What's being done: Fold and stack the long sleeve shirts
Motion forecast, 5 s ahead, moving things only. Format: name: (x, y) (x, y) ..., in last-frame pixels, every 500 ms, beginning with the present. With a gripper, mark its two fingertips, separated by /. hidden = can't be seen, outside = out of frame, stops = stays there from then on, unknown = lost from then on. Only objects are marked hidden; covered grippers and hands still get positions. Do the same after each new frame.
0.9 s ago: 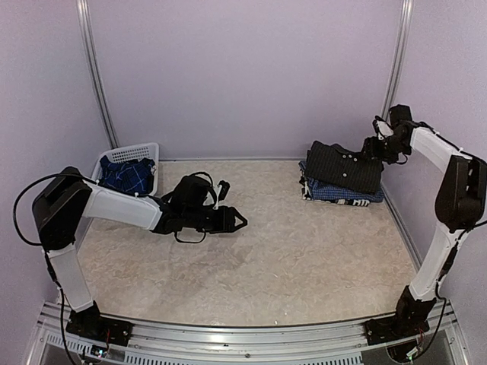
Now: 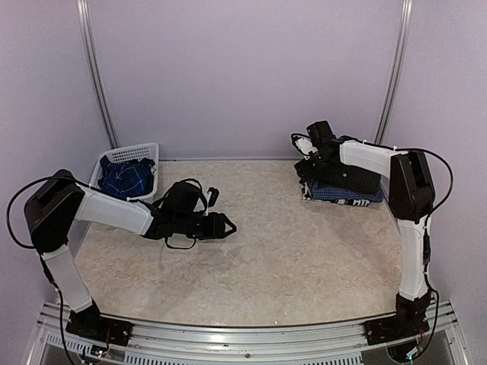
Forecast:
robot's left gripper: (222, 230)/(235, 229) (221, 231)/(234, 230) (221, 231)/(234, 230) (222, 232)/(235, 230) (222, 233)/(234, 231) (222, 233)/(235, 231) (220, 235)/(234, 233) (218, 233)/(233, 231) (218, 233)/(233, 231) (206, 227)/(227, 225) (158, 178)/(186, 172)
robot's right gripper: (299, 175)/(315, 165) (306, 179)/(319, 168) (314, 173)/(314, 173) (323, 168)/(323, 168) (324, 194)/(326, 192) (316, 189)/(333, 173) (326, 149)/(345, 142) (327, 169)/(344, 168) (324, 168)/(343, 166) (337, 138)/(360, 136) (341, 143)/(367, 142)

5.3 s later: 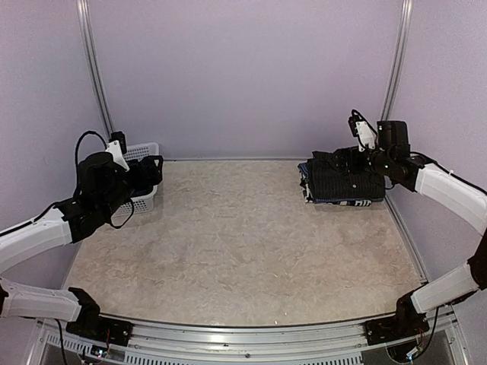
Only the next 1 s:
robot's left gripper: (134, 166)/(161, 158) (123, 168)/(150, 161) (123, 168)/(150, 161)
robot's right gripper: (329, 157)/(355, 152) (335, 152)/(361, 145) (336, 152)/(363, 146)

